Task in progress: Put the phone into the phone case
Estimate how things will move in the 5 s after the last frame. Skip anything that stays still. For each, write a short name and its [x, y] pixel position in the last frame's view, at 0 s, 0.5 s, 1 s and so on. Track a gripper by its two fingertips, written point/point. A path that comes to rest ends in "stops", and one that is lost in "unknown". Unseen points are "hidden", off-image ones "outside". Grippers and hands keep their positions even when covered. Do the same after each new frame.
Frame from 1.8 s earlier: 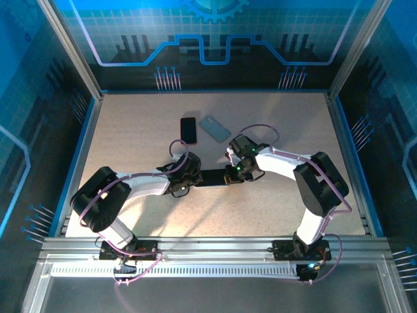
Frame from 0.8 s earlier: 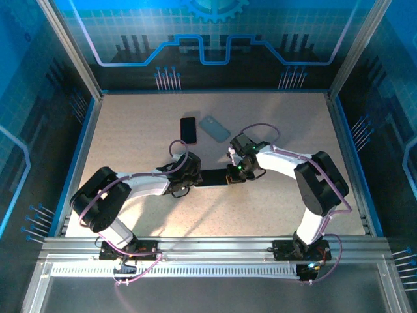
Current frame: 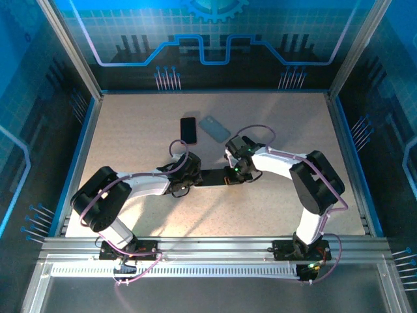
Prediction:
black phone: [211, 177] [211, 177] [212, 177] [212, 177] [212, 177] [212, 177] [210, 178] [207, 178] [198, 176] [186, 174] [183, 174]
pale phone case: [211, 178] [211, 178] [212, 177] [212, 178] [212, 178] [212, 178] [210, 178] [207, 179] [198, 177] [186, 175] [183, 174]
robot's left gripper: [197, 176]/[197, 176] [197, 176]/[197, 176] [197, 175]/[197, 175] [197, 175]/[197, 175] [197, 175]/[197, 175] [196, 176]/[196, 176] [193, 191]/[193, 191] [195, 196]/[195, 196] [181, 198]/[181, 198] [162, 195]/[162, 195] [166, 187]/[166, 187]
robot's right gripper: [230, 186]/[230, 186] [229, 185]/[230, 185] [228, 172]/[229, 171] [229, 170]/[229, 170] [228, 172]/[228, 172] [227, 172]/[228, 172] [228, 178]/[229, 178] [230, 186]/[230, 186] [217, 181]/[217, 181] [204, 177]/[204, 177] [202, 176]/[202, 176]

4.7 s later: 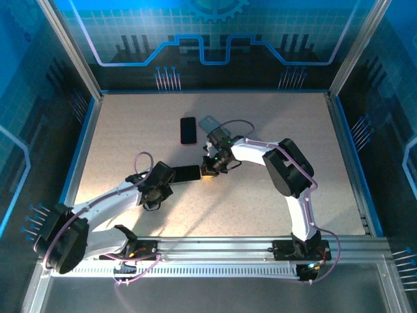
black phone: [184, 174] [182, 173] [180, 168] [175, 159] [169, 151] [165, 146] [164, 143] [164, 142] [163, 140] stops
pale phone case: [184, 175] [182, 174] [180, 169] [175, 160] [169, 152] [165, 146] [164, 144] [164, 143] [163, 141] stops
robot's left gripper: [162, 194]/[162, 194] [166, 184]/[167, 184] [163, 177]/[164, 176] [158, 161]/[158, 161] [157, 155]/[157, 155] [157, 152]/[157, 152] [148, 138]/[148, 138] [147, 144]/[147, 143] [147, 143]/[147, 143] [148, 137]/[148, 137] [150, 145]/[150, 145]
robot's right gripper: [202, 176]/[203, 176] [201, 176]/[201, 176] [199, 175]/[199, 175] [190, 171]/[191, 171] [179, 168]/[180, 168] [170, 164]/[171, 164] [168, 162]/[168, 162] [167, 161]/[168, 161] [164, 157]/[164, 157] [168, 154]/[171, 154] [191, 138]/[193, 139]

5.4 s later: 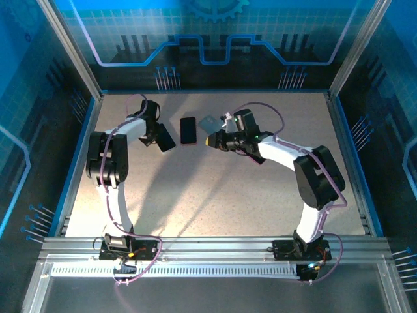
pink-edged phone: [252, 151] [252, 151] [252, 151] [252, 151] [252, 151] [252, 151] [252, 151] [249, 153] [243, 158] [241, 158] [240, 158]
robot's left gripper: [153, 137]/[153, 137] [151, 140]/[151, 140] [152, 141]/[152, 141] [155, 135]/[155, 135] [156, 134]/[156, 134] [156, 134]/[156, 134] [162, 137]/[162, 137] [174, 159]/[174, 159] [175, 157]/[175, 157] [176, 160]/[179, 158] [178, 160]/[182, 157]
robot's right gripper: [206, 143]/[209, 144] [212, 143]/[214, 144] [212, 143]/[214, 144] [215, 142]/[217, 143] [219, 143]/[223, 145] [229, 138]/[240, 138] [247, 143]/[263, 143] [243, 144]/[259, 145] [234, 158]/[250, 156] [233, 163]/[250, 158] [234, 162]/[247, 158]

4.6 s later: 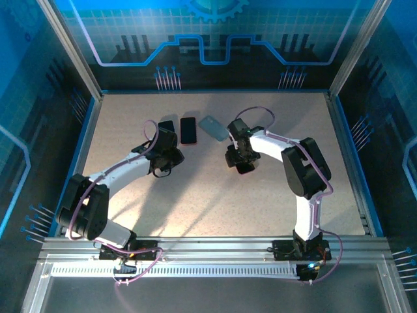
pink-edged phone: [240, 158] [240, 158] [235, 164] [232, 166] [231, 167] [230, 167] [229, 170] [225, 146] [230, 136] [235, 140] [236, 139]
robot's left gripper: [176, 161]/[180, 158] [180, 161]/[184, 158] [192, 160]/[199, 156] [209, 163]/[216, 159] [216, 162]/[221, 158] [219, 161]/[222, 159] [220, 160]/[221, 160] [216, 140]/[217, 140] [219, 131]/[219, 131] [226, 134]/[226, 133] [223, 137]/[225, 134]
robot's right gripper: [233, 163]/[249, 158] [234, 162]/[247, 158] [232, 166]/[243, 161] [226, 172]/[237, 168] [225, 173]/[236, 168] [224, 171]/[235, 166] [220, 169]/[234, 164] [236, 160]/[247, 165] [242, 149]/[249, 157] [244, 144]/[247, 149] [245, 143]/[246, 144]

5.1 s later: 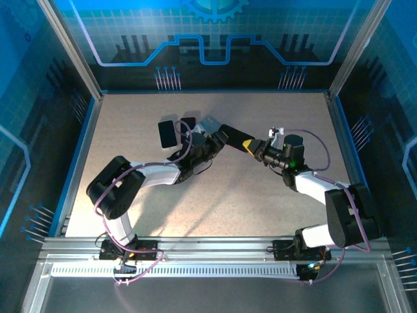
pink-edged phone: [237, 138] [242, 138] [253, 132] [254, 132] [256, 133] [253, 147] [245, 165] [242, 176] [239, 176] [237, 175] [235, 175]
blue-gray phone case: [214, 129] [214, 129] [214, 129] [217, 143] [222, 159] [229, 174] [229, 175] [228, 175] [232, 177] stops
robot's left gripper: [223, 140]/[227, 136] [217, 128]/[222, 123] [219, 119]/[219, 119] [218, 132]/[218, 132] [222, 161]/[222, 160] [229, 174]/[229, 173] [209, 157]/[209, 157] [212, 157]/[212, 157] [213, 167]/[213, 167] [210, 179]/[210, 179] [206, 170]/[206, 170]
robot's right gripper: [245, 144]/[246, 144] [252, 141]/[253, 142] [262, 136]/[262, 137] [264, 137]/[264, 138] [266, 137]/[267, 137] [267, 148]/[268, 148] [255, 167]/[256, 168] [252, 177]/[253, 178] [250, 178]/[251, 178] [247, 173]/[248, 174] [245, 174]/[246, 174]

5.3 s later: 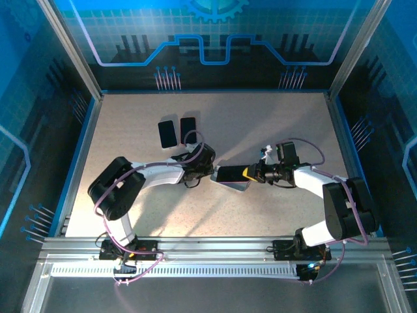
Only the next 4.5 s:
robot's left gripper: [206, 167]/[206, 167] [207, 172]/[207, 172] [211, 177]/[211, 177] [209, 177]/[209, 177] [208, 174]/[208, 174] stops

